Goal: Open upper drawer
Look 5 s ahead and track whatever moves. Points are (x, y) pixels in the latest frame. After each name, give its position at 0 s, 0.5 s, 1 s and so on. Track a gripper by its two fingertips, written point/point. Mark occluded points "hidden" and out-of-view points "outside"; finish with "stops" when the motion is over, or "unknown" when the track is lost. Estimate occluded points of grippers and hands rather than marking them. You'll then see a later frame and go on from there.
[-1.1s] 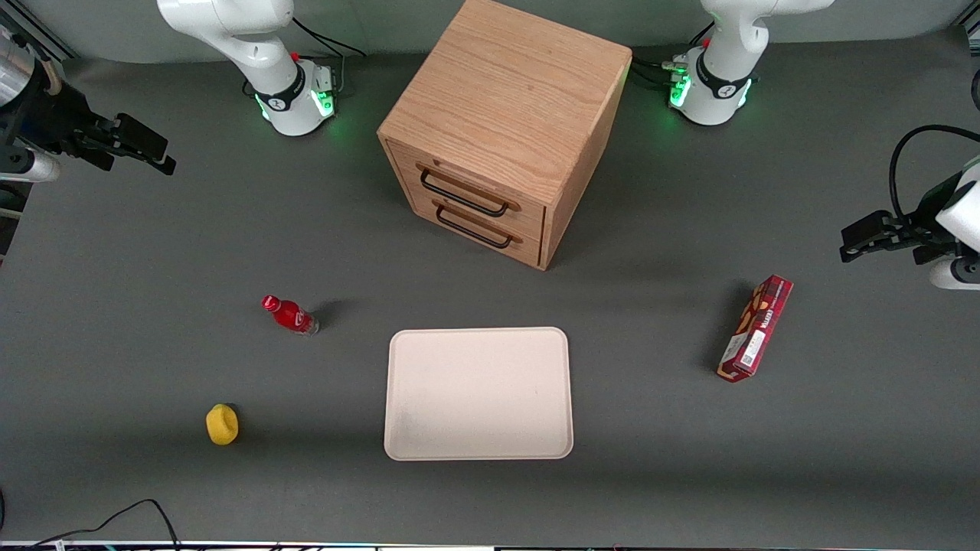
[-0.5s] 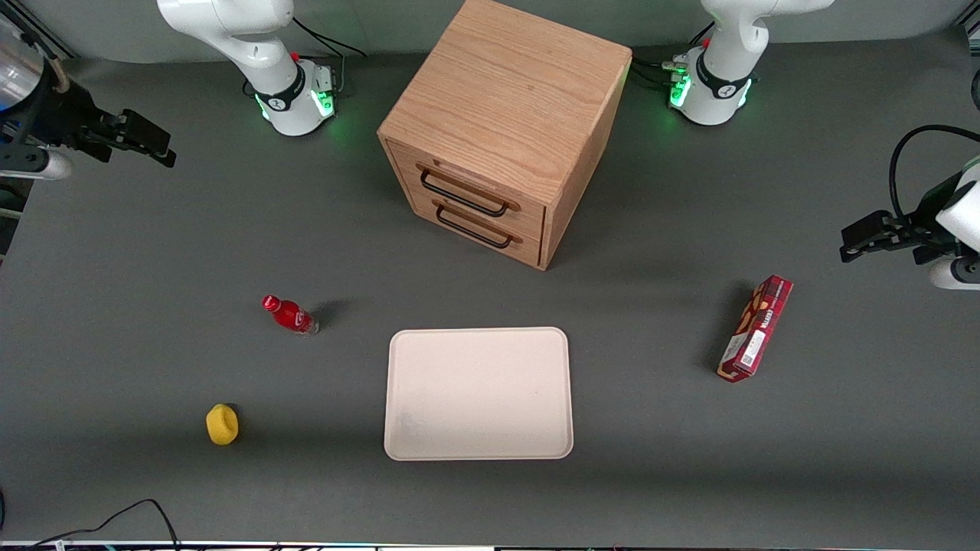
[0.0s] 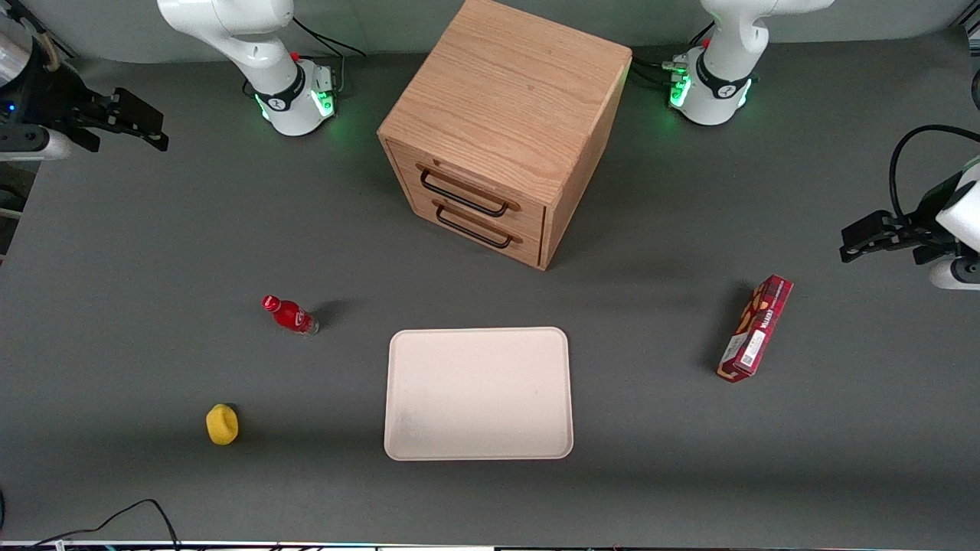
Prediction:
wooden upper drawer with black handle: (492, 144) (492, 144) (492, 144) (492, 144) (492, 144) (492, 144) (492, 144) (480, 165) (465, 193) (453, 214) (442, 235)
gripper: (101, 148)/(164, 146) (154, 192)/(211, 155) (330, 197)/(357, 144) (407, 228)/(427, 181) (440, 239)/(461, 197) (452, 230)/(472, 189) (448, 237)/(469, 197) (433, 258)/(456, 217) (407, 290)/(432, 251) (385, 309)/(412, 269) (361, 334)/(388, 293)

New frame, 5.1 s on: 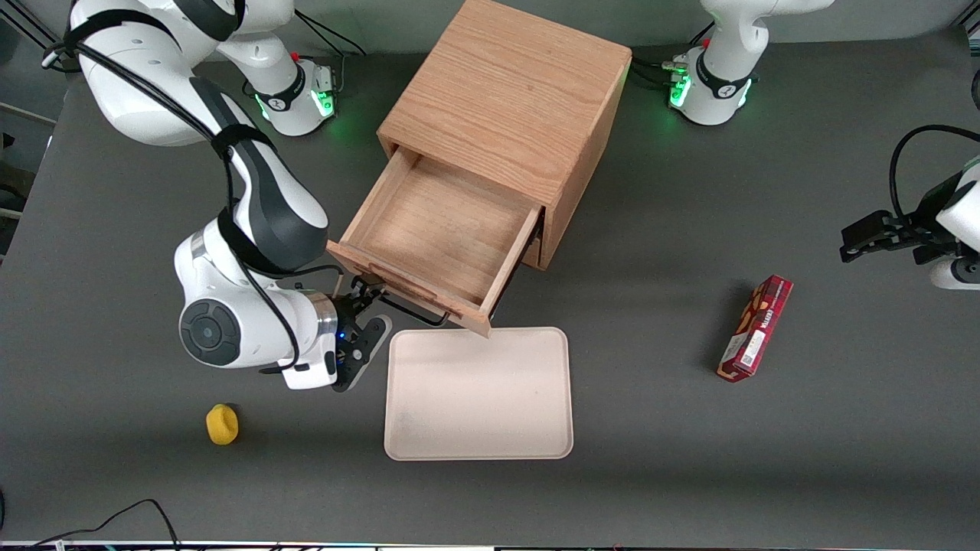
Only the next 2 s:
gripper: (358, 336)/(385, 295) (340, 321)/(369, 273) (258, 210)/(319, 173) (84, 159)/(150, 167) (109, 149)/(166, 159)

